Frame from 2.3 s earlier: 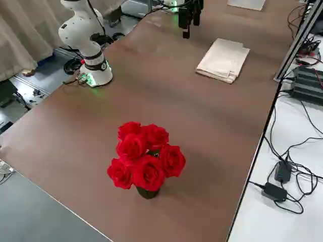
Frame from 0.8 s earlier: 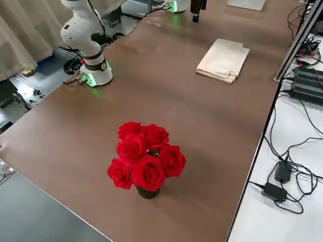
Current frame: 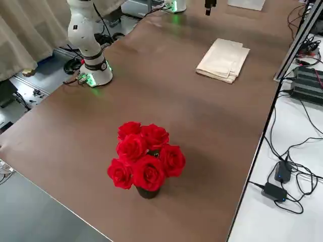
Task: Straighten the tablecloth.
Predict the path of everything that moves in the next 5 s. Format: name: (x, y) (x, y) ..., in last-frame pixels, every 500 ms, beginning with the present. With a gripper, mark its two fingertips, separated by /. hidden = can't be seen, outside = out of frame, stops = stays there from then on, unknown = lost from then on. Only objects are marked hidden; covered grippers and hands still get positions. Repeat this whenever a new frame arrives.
robot's left gripper: outside outside (260, 22)/(264, 20) (250, 33)/(253, 31) (243, 38)/(247, 35) (241, 41)/(244, 38) (239, 43)/(242, 41) (238, 45)/(241, 43) (240, 45)/(240, 45) (240, 45)/(241, 45) (237, 43)/(238, 43)
robot's right gripper: (208, 15)/(213, 7) (215, 36)/(219, 28) (232, 50)/(233, 50) (237, 62)/(237, 62) (236, 72)/(236, 72) (234, 74)/(234, 74) stops

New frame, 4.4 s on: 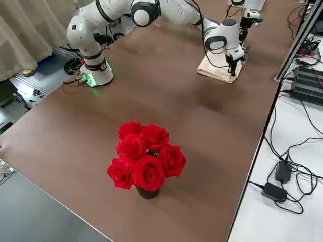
cream tablecloth: (224, 60) (223, 60) (222, 60) (221, 60) (221, 60) (218, 60) (213, 60) (208, 60) stops
robot's left gripper: (240, 45)/(241, 45) (239, 43)/(239, 43) (226, 41)/(226, 41) (216, 38)/(216, 38) (207, 40)/(207, 40) (198, 39)/(198, 39) (190, 35)/(190, 35) (187, 34)/(188, 34) (190, 31)/(197, 31) (221, 19)/(230, 17) outside
robot's right gripper: (234, 75)/(234, 75) (234, 75)/(234, 75) (234, 75)/(234, 75) (234, 75)/(234, 75) (234, 75)/(234, 75) (234, 75)/(234, 75) (234, 75)/(234, 75) (234, 75)/(234, 75) (233, 76)/(234, 74) (235, 76)/(238, 67) (229, 69)/(232, 60)

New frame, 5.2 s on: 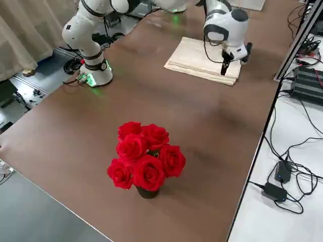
cream tablecloth: (206, 60) (206, 60) (206, 60) (206, 60) (206, 60) (206, 60) (206, 60) (206, 60) (205, 65) (202, 72) (198, 81)
robot's right gripper: (223, 74)/(227, 63) (208, 78)/(212, 67) (201, 76)/(206, 65) (199, 76)/(204, 65) (198, 77)/(204, 67) (199, 76)/(204, 65) (200, 73)/(206, 62) (202, 70)/(204, 65) (204, 70)/(204, 69) (202, 78)/(202, 77) (192, 89)/(193, 88)

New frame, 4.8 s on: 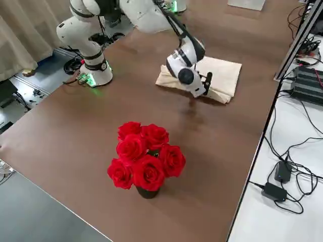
cream tablecloth: (200, 77) (195, 86) (190, 95) (183, 102) (177, 109) (175, 112) stops
robot's right gripper: (196, 84)/(196, 83) (189, 93)/(189, 93) (183, 103)/(183, 102) (174, 112)/(174, 112) (165, 119)/(166, 116) (165, 123)/(166, 109) (167, 121)/(168, 106) (165, 122)/(165, 105) (168, 119)/(169, 103) (167, 128)/(169, 114) (163, 131)/(167, 119)

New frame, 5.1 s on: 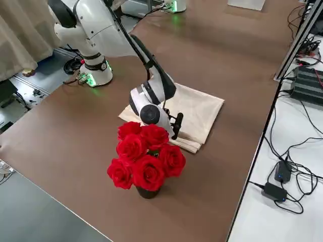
cream tablecloth: (173, 113) (173, 113) (173, 113) (173, 113) (173, 113) (173, 112) (173, 111) (174, 109) (176, 104) (179, 98) (183, 91)
robot's right gripper: (163, 131)/(167, 119) (163, 128)/(166, 117) (163, 128)/(166, 118) (164, 127)/(166, 119) (164, 124)/(165, 120) (164, 116)/(164, 115) (168, 102)/(168, 102) (178, 87)/(178, 87) (188, 66)/(188, 66) (195, 50)/(196, 49) (201, 43)/(201, 43)

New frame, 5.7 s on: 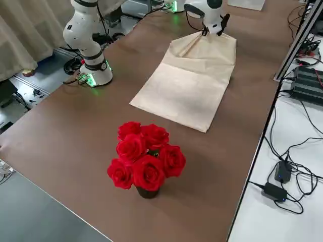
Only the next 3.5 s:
robot's right gripper: (206, 32)/(206, 31) (207, 27)/(212, 19) (210, 34)/(217, 21) (215, 41)/(220, 27) (207, 57)/(210, 43) (195, 57)/(200, 45) (171, 58)/(181, 46) (169, 55)/(180, 42)

